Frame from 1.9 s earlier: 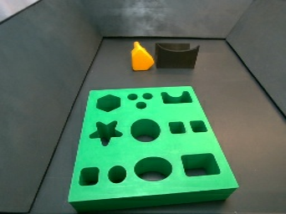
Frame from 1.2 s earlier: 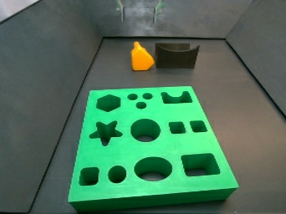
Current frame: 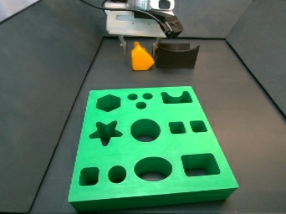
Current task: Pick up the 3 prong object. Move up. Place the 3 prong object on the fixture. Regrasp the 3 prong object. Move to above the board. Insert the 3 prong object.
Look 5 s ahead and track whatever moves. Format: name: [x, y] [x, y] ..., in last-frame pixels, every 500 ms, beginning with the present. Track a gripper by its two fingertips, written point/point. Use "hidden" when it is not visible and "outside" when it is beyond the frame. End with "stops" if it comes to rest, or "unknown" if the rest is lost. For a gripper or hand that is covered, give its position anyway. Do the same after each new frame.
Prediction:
orange three-prong object: [141, 57] [141, 57] [139, 57] [139, 56] [139, 49] [138, 41] [138, 28] [138, 9] [146, 1] [160, 0] [171, 0]
gripper: [152, 56]/[128, 55] [152, 58]/[128, 57] [147, 59]/[133, 58] [146, 57]/[136, 57] [145, 56]/[135, 55] [146, 46]/[135, 46] [147, 32]/[135, 32] [147, 11]/[134, 11] [151, 1]/[138, 1] [164, 3]/[151, 3] [174, 3]/[161, 4]

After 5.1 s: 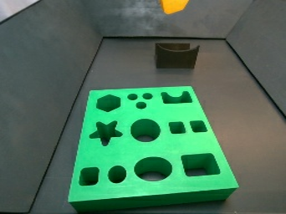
orange three-prong object: [173, 0] [181, 0] [180, 0] [179, 7] [178, 20] [178, 38] [180, 42] stops
gripper: [176, 3]/[163, 4] [184, 3]/[171, 3] [186, 3]/[173, 3] [184, 12]/[172, 12] [182, 37]/[170, 37] [181, 54]/[170, 54] [188, 55]/[164, 55] [192, 38]/[166, 38] [196, 22]/[168, 21] [204, 2]/outside [204, 3]/outside

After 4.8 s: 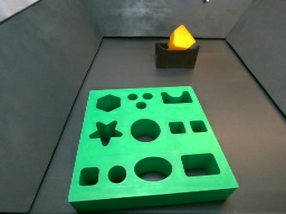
orange three-prong object: [180, 42] [180, 42] [180, 42] [180, 42] [180, 42] [180, 42] [180, 42] [179, 42] [179, 42] [178, 41] [178, 27]
gripper: [205, 3]/outside [203, 2]/outside outside outside outside outside [192, 20]/[163, 19] [189, 37]/[163, 37] [188, 48]/[163, 48] [181, 48]/[170, 48] [184, 33]/[172, 33]

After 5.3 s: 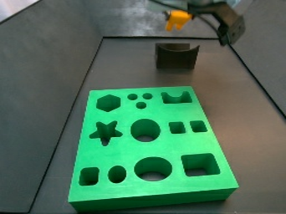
orange three-prong object: [180, 15] [181, 3] hidden hidden hidden hidden hidden [141, 3] [154, 18] [150, 43] [141, 59]
gripper: [186, 19]/[173, 19] outside outside outside outside outside outside outside [172, 15]/[147, 11] [162, 52]/[140, 48] [151, 67]/[133, 60]

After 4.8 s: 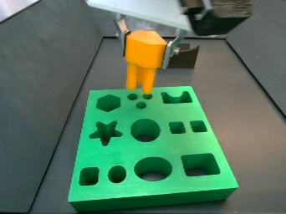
orange three-prong object: [144, 58] [138, 62] [138, 66] [139, 70] [140, 73] [141, 74] [144, 74] [151, 75] [146, 74] [139, 73] [139, 76]
gripper: [155, 64]/[136, 59] [147, 70]/[132, 61] [143, 74]/[133, 64] [145, 79]/[137, 68] [140, 81]/[132, 71] [139, 84]/[131, 73] [147, 83]/[138, 73] [156, 85]/[147, 75] [159, 85]/[150, 75] [140, 81]/[133, 70] [140, 83]/[130, 73]

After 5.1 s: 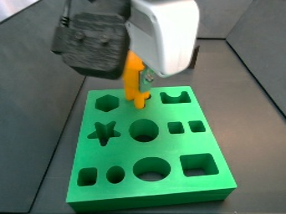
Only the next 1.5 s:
orange three-prong object: [139, 76] [142, 78] [143, 87] [141, 89]
green shape-hole board: [148, 145] [150, 147] [151, 142] [148, 138]
gripper: [140, 85]/[130, 74] [146, 86]/[135, 75] [145, 96]/[137, 84] [142, 99]/[135, 89]

